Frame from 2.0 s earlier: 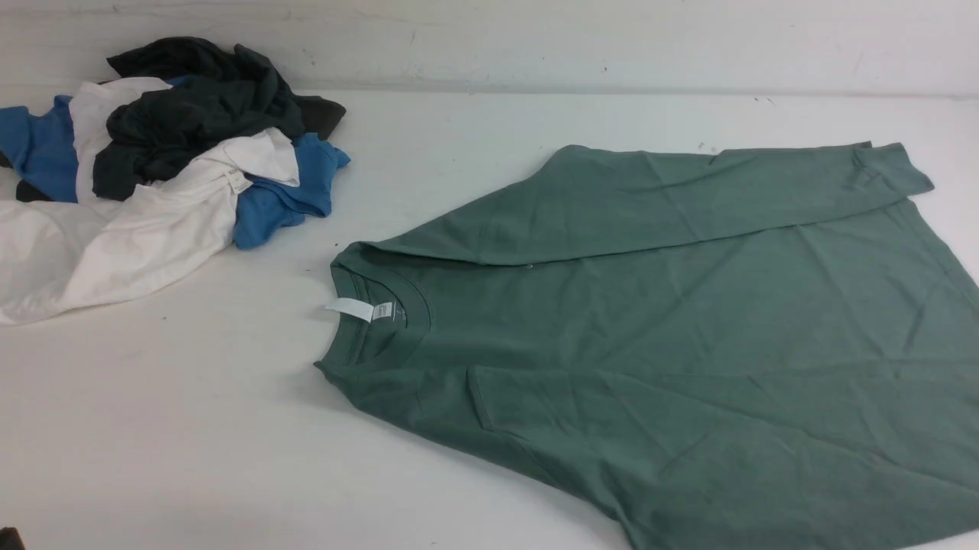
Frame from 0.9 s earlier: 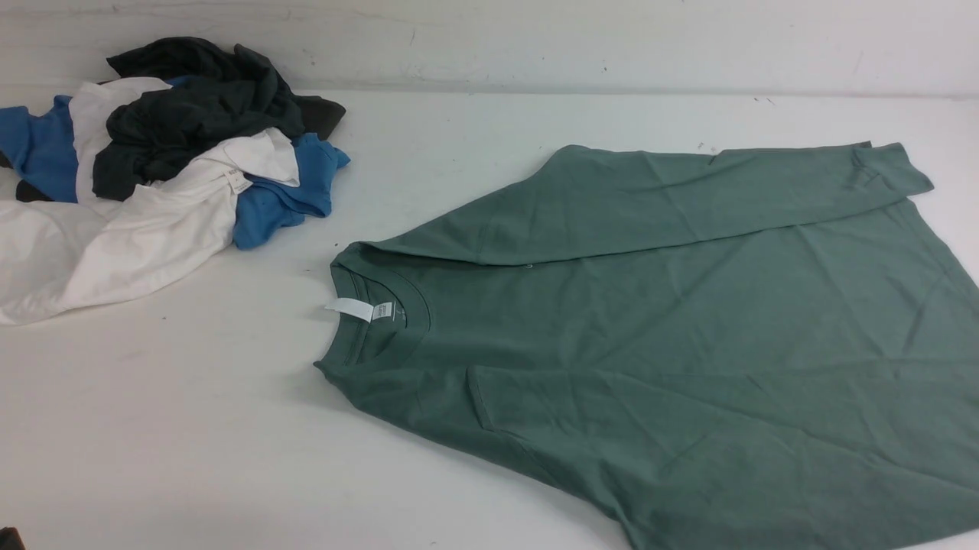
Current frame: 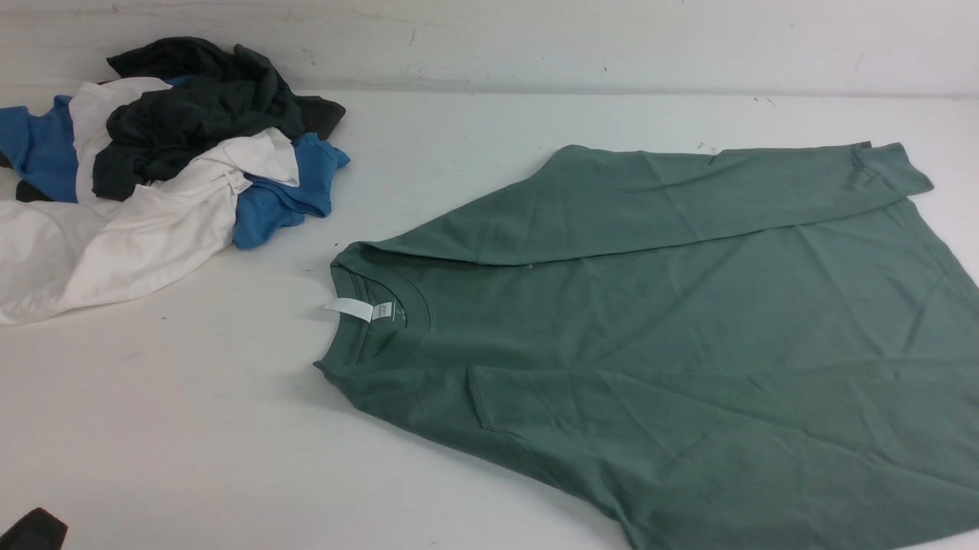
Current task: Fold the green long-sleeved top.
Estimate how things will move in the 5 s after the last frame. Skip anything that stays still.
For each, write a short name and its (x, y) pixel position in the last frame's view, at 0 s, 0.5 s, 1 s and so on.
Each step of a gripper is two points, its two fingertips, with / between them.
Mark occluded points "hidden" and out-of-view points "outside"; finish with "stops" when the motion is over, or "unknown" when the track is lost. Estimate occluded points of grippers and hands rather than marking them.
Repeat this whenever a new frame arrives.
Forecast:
robot's left gripper: (49, 528)/(49, 528) (49, 494)/(49, 494) (38, 376)/(38, 376) (196, 346)/(196, 346) (238, 377)/(238, 377) (243, 383)/(243, 383) (245, 391)/(246, 391) stops
robot's right gripper: outside outside outside outside outside outside outside outside outside outside (927, 169)/(973, 179)

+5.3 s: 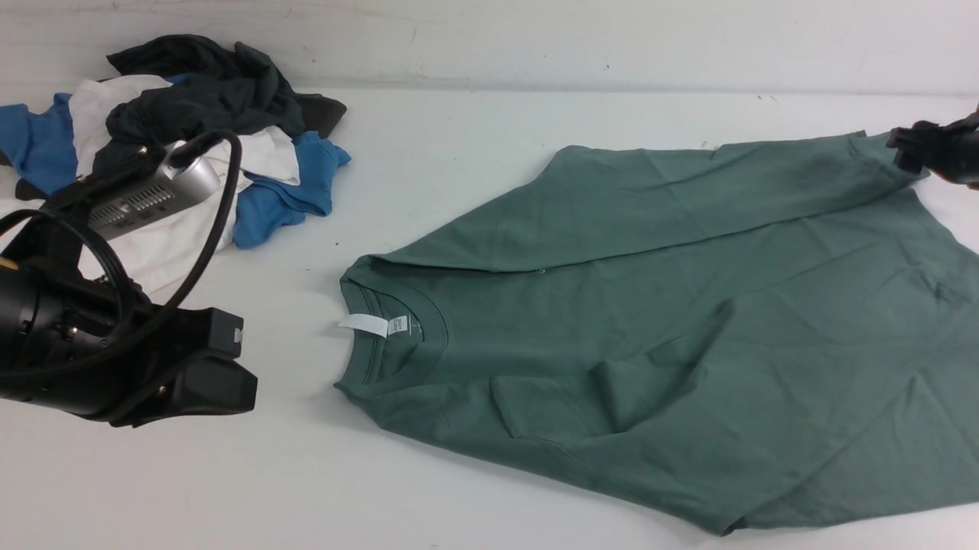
green long-sleeved top: (719, 330) (719, 330) (721, 327) (724, 330) (725, 335) (725, 336) (718, 337) (707, 337) (681, 340) (633, 345) (609, 364)
robot's left gripper: (246, 396)/(246, 396) (245, 397)/(245, 397) (245, 397)/(245, 397) (243, 381)/(243, 381) (245, 385)/(245, 385) (273, 415)/(306, 409) (332, 397)/(376, 389) (364, 404)/(374, 402) (224, 310)/(226, 309) (205, 306)/(207, 306) (203, 315)/(205, 314)
robot's right gripper: (900, 157)/(942, 168) (892, 159)/(929, 172) (918, 140)/(921, 141) outside outside outside outside outside outside outside outside

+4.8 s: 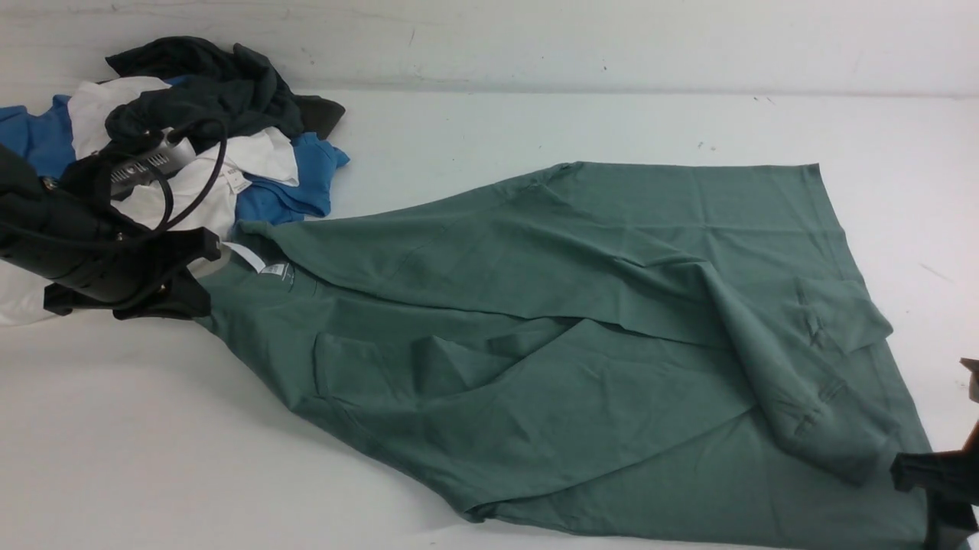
green long-sleeved top: (604, 348) (615, 387) (624, 409) (626, 360) (627, 329) (627, 326) (627, 325) (627, 325) (627, 325) (617, 323) (593, 318)
robot's left gripper: (205, 307)/(208, 306) (193, 349)/(195, 348) (150, 409)/(153, 409) (198, 306)/(200, 305) (214, 343)/(229, 335) (209, 230)/(231, 221) (453, 284)/(455, 284) (558, 308)/(584, 335) (551, 321)/(563, 337) (543, 241)/(545, 242) (485, 211)/(498, 216)
robot's right gripper: outside outside outside (974, 142)/outside (830, 222)/(847, 224) (878, 71)/(922, 76) outside outside outside outside outside

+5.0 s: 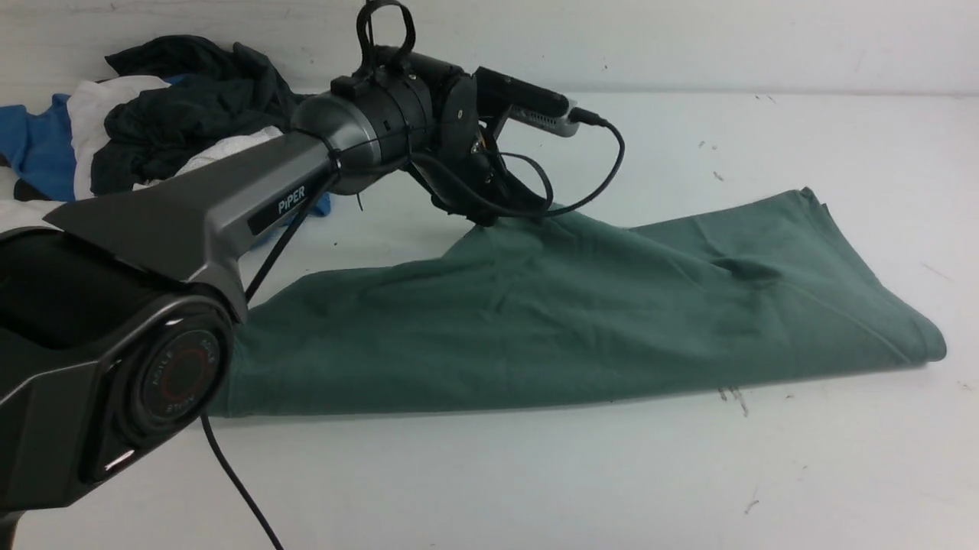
green long-sleeved top: (593, 318) (590, 316) (590, 316) (590, 316) (583, 317) (509, 325) (328, 329) (375, 336) (416, 342) stops
robot's left gripper: (488, 211)/(499, 216) (316, 147)/(335, 155) (175, 326)/(177, 325) (195, 354)/(249, 350) (243, 386)/(296, 372) (149, 323)/(152, 323) (221, 136)/(222, 135) (537, 303)/(553, 301) (474, 157)/(514, 147) (408, 78)/(408, 78) (402, 81)/(402, 81)

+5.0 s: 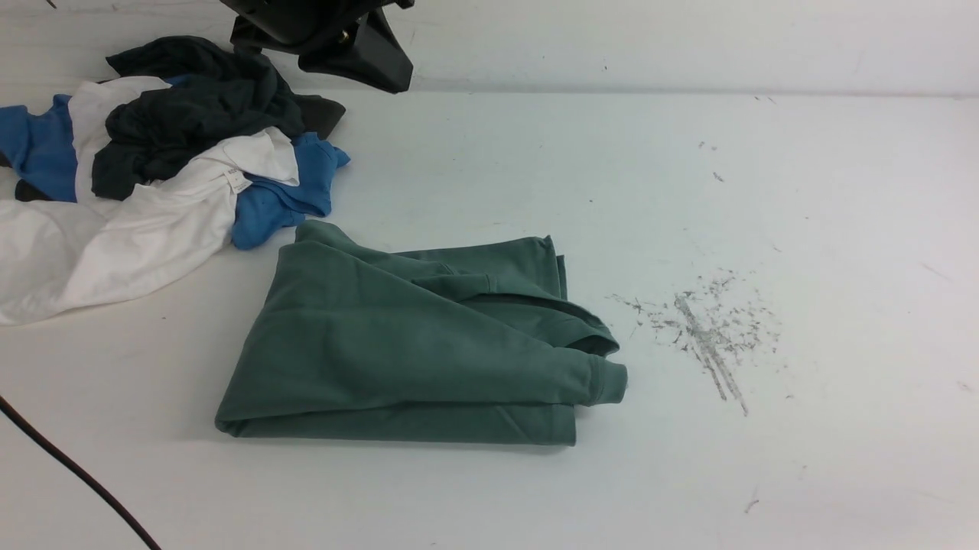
robot's left gripper: (402, 81)/(402, 81) (396, 82)/(396, 82) (415, 112)/(415, 112) (465, 68)/(465, 68) (257, 28)/(257, 28) (57, 495)/(57, 495) outside (14, 404)/(14, 404) (124, 506)/(124, 506) (7, 545)/(7, 545) (15, 547)/(15, 547)
robot's right gripper: outside (966, 533)/(966, 533) outside outside stops

